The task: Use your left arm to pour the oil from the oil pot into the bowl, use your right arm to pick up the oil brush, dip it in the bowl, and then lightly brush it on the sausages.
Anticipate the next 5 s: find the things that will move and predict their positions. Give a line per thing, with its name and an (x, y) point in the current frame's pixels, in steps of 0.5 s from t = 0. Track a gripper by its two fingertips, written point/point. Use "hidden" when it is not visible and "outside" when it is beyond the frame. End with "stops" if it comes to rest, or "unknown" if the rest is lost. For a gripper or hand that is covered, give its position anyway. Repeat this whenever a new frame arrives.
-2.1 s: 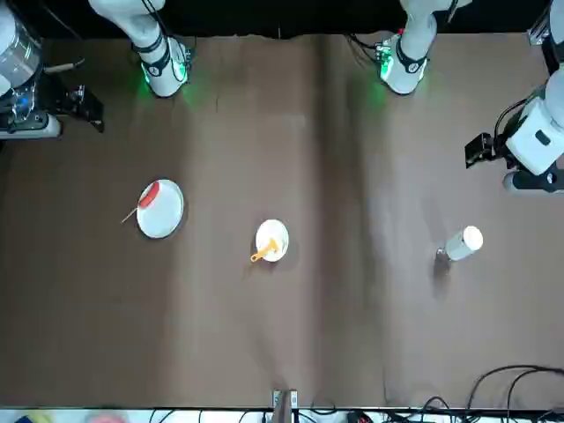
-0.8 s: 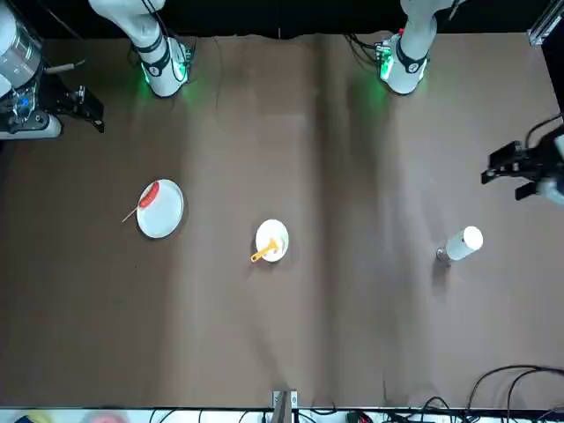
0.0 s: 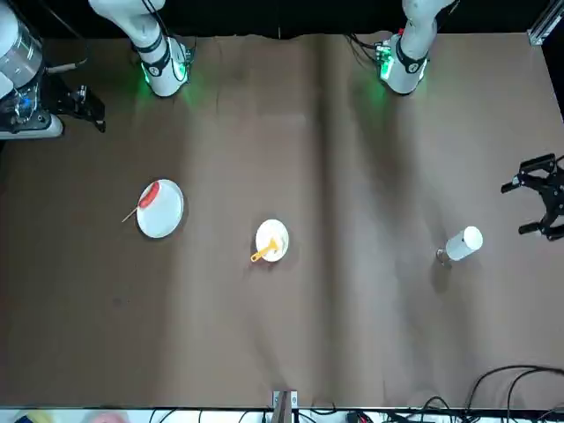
white oil pot: (461, 244) (461, 244) (461, 244) (461, 244) (461, 244) (461, 244) (461, 244) (461, 244) (460, 244) (454, 246) (435, 255)
left gripper: (103, 132)/(104, 122) (104, 132)/(105, 122) (105, 138)/(106, 128) (103, 141)/(104, 130) (104, 143)/(105, 133) (100, 152)/(101, 141) (101, 154)/(101, 143) (101, 156)/(102, 145) (105, 155)/(106, 144) (112, 152)/(112, 141) (113, 150)/(113, 140)
right gripper: (502, 189)/(519, 231) (501, 212)/(513, 257) (499, 217)/(513, 257) (486, 212)/(496, 249) (478, 213)/(488, 250) (468, 223)/(479, 257) (461, 223)/(472, 258) (455, 224)/(465, 258) (447, 230)/(456, 260) (440, 240)/(447, 264) (425, 247)/(428, 275)

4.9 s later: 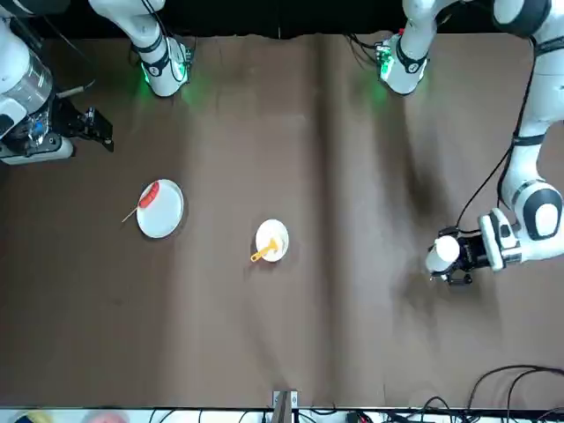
white oil pot: (441, 255) (416, 255) (359, 244) (330, 238) (311, 233) (297, 234) (303, 242) (333, 261) (374, 261) (418, 257) (461, 246)
left gripper: (112, 152)/(112, 141) (118, 147)/(118, 136) (126, 144)/(127, 133) (139, 146)/(139, 135) (152, 151)/(152, 141) (159, 154)/(158, 144) (158, 154)/(157, 145) (164, 159)/(163, 149) (192, 181)/(191, 173) (221, 213)/(219, 205) (246, 248)/(242, 240)
right gripper: (429, 249)/(434, 275) (410, 240)/(407, 273) (354, 228)/(358, 259) (320, 224)/(329, 250) (296, 231)/(314, 248) (281, 237)/(304, 252) (289, 244)/(310, 260) (326, 259)/(340, 277) (370, 252)/(374, 277) (412, 245)/(411, 272) (446, 237)/(447, 264)

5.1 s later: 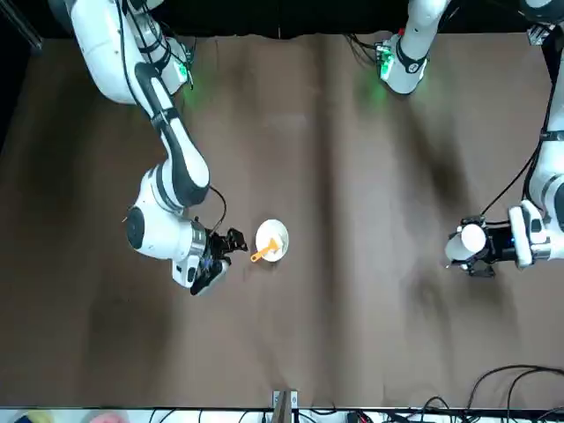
white oil pot: (465, 244) (485, 244) (483, 245) (479, 246) stops
orange oil brush: (267, 249) (267, 249) (267, 249) (268, 248) (270, 248) (269, 248) (268, 251) (253, 236) (236, 219) (192, 208) (147, 197)
left gripper: (248, 251)/(244, 242) (252, 261)/(247, 253) (256, 263)/(252, 253) (259, 259)/(256, 252) (260, 257)/(257, 253) (260, 258)/(257, 254) (262, 261)/(259, 255) (246, 247)/(243, 242) (227, 232)/(224, 226) (185, 222)/(181, 216) (143, 211)/(138, 206)
right gripper: (449, 236)/(451, 263) (468, 240)/(474, 263) (468, 241)/(475, 263) (464, 240)/(473, 264) (464, 235)/(477, 269) (483, 220)/(497, 258) (510, 206)/(518, 245) (461, 194)/(470, 233) (399, 182)/(411, 220) (396, 178)/(403, 204) (393, 174)/(396, 187)

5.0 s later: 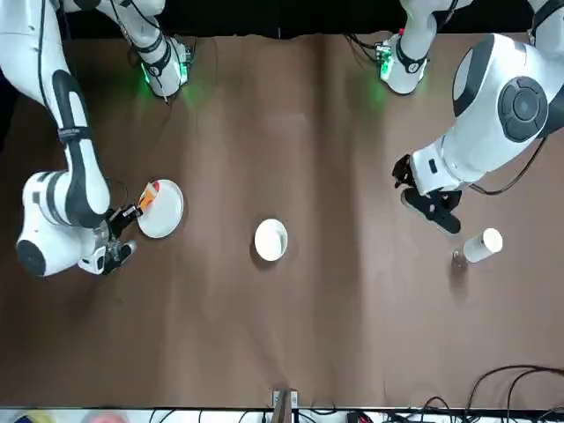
orange oil brush: (147, 197) (150, 197) (146, 205) (144, 210) (143, 216) (144, 217) hidden hidden hidden (196, 197) (232, 211)
red sausage on a stick: (146, 197) (146, 197) (146, 197) (147, 197) (147, 197) (148, 194) (151, 189) (152, 186) hidden hidden hidden
left gripper: (143, 211)/(138, 206) (149, 209)/(143, 204) (145, 217)/(140, 212) (145, 220)/(139, 216) (145, 223)/(139, 219) (146, 222)/(140, 219) (150, 216)/(143, 215) (157, 211)/(151, 209) (173, 206)/(167, 203) (196, 209)/(190, 205) (225, 224)/(222, 219)
right gripper: (393, 174)/(396, 187) (408, 190)/(413, 201) (425, 199)/(428, 208) (436, 191)/(440, 200) (448, 182)/(451, 193) (459, 169)/(462, 179) (470, 148)/(473, 157) (462, 145)/(464, 154) (461, 147)/(463, 157) (461, 153)/(463, 162) (460, 161)/(462, 171)

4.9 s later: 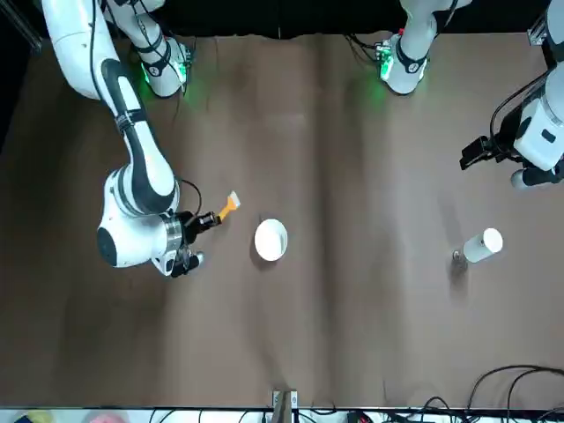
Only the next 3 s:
orange oil brush: (227, 207) (244, 223) (261, 239) (266, 245) stops
left gripper: (221, 220)/(218, 215) (236, 234)/(233, 229) (250, 248)/(248, 242) (255, 253)/(253, 247) (256, 258)/(255, 250) (243, 257)/(244, 249) (193, 232)/(193, 225)

